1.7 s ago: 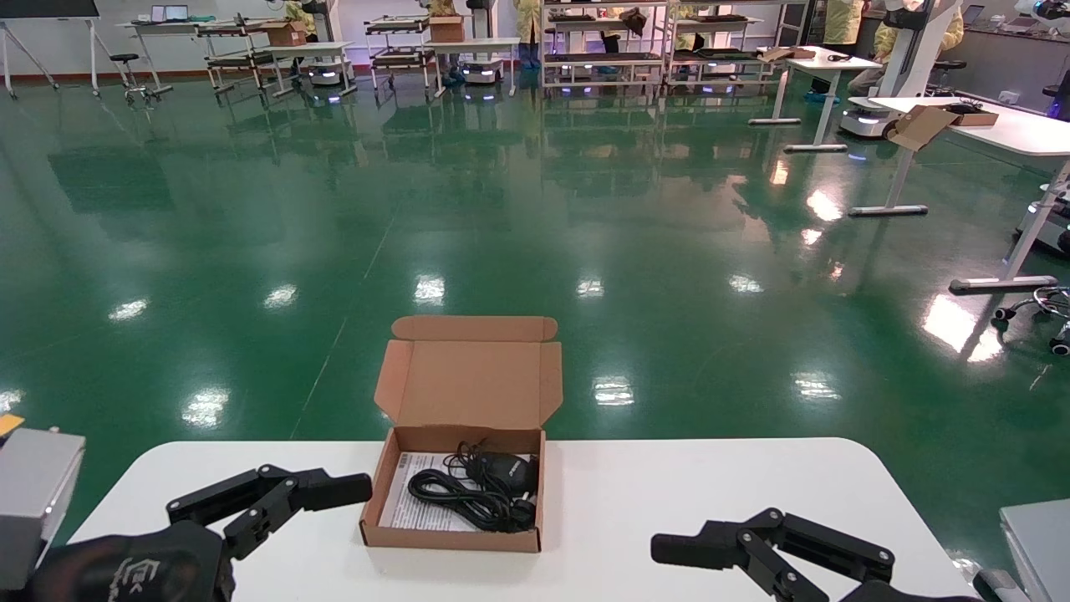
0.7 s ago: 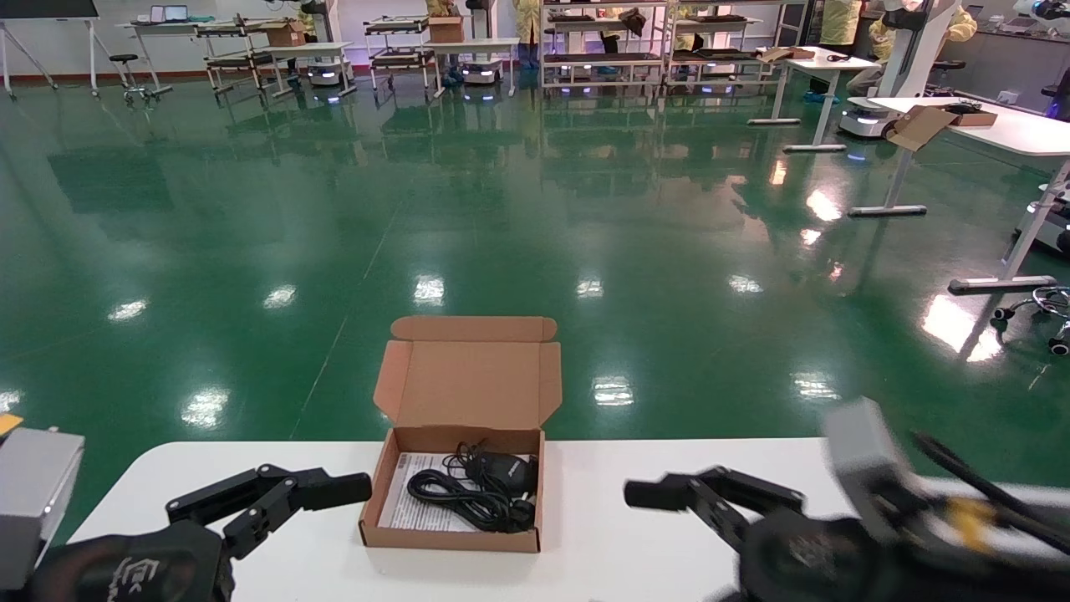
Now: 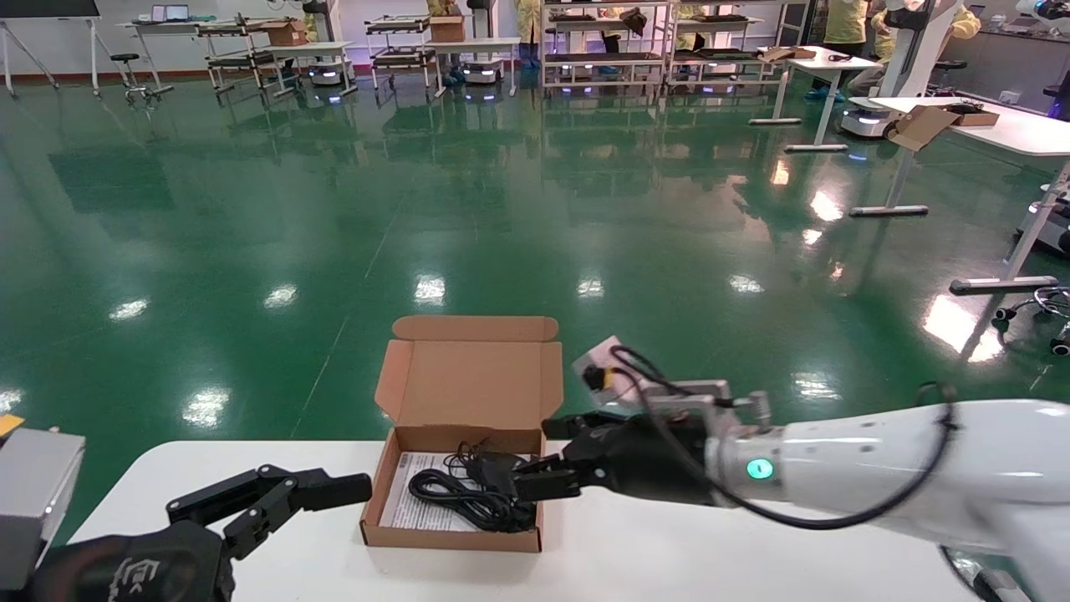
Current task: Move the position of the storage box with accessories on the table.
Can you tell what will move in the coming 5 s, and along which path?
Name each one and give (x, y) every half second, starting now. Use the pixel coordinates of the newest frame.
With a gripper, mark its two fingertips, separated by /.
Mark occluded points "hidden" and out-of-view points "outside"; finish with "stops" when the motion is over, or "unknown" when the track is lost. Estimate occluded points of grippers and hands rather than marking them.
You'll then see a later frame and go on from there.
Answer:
open cardboard box with accessories: (463, 440) (463, 440) (463, 440) (463, 440) (463, 440) (463, 440) (463, 440) (443, 455) (418, 473) (416, 477) (463, 356)
robot's right gripper: (502, 481)/(547, 443) (504, 504)/(552, 473) (519, 509)/(568, 483) (527, 504)/(578, 483) (525, 518)/(577, 498) (526, 520)/(577, 501) (525, 521)/(569, 504) (531, 521)/(555, 512) (539, 522)/(546, 520) (548, 499)/(551, 497) (609, 393)/(612, 392)

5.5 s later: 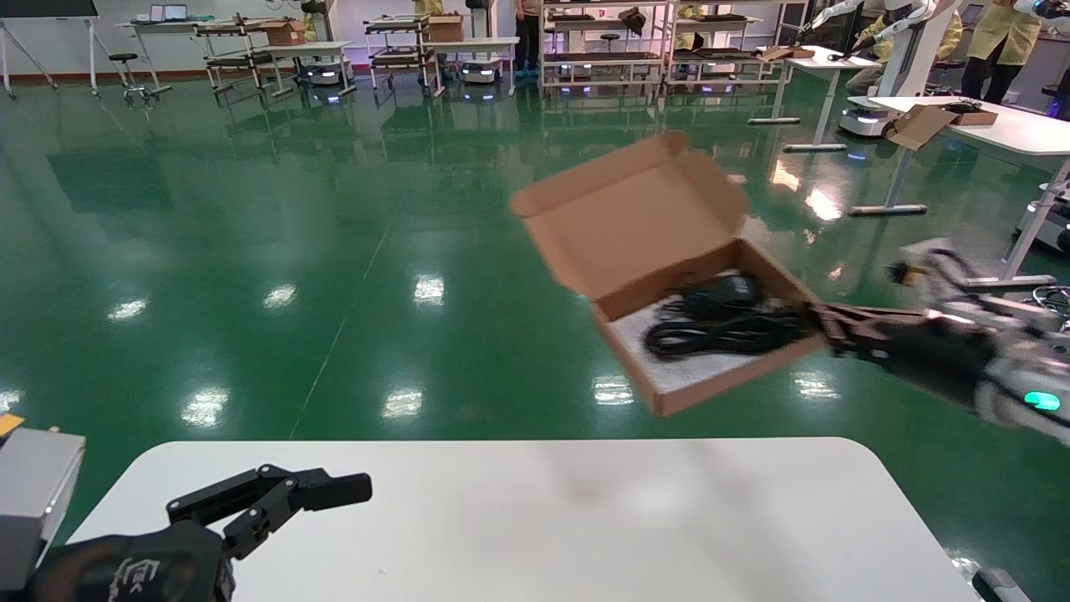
open cardboard box with accessories: (672, 276) (797, 375) (809, 447) (826, 467) (819, 462) (813, 456) (816, 458) stops
robot's right gripper: (780, 331)/(783, 330) (918, 406)/(921, 405) (944, 493)/(948, 492) (958, 541)/(962, 541) (944, 542)/(948, 542) (951, 533)/(954, 533) (955, 530)/(966, 529) (940, 494)/(975, 491) (916, 457)/(974, 448) (852, 437)/(909, 424) (768, 415)/(813, 388)

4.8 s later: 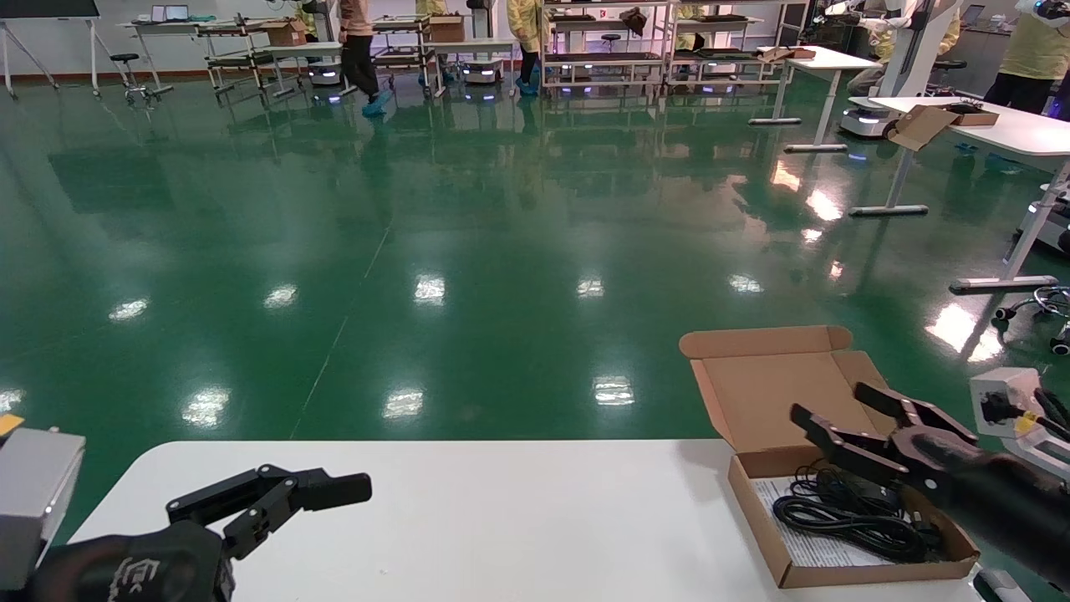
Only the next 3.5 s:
robot's right gripper: (798, 419)/(847, 399) (730, 426)/(767, 384) (685, 535)/(705, 441) outside/(673, 600) outside outside/(673, 600) outside/(673, 598) outside/(673, 596)

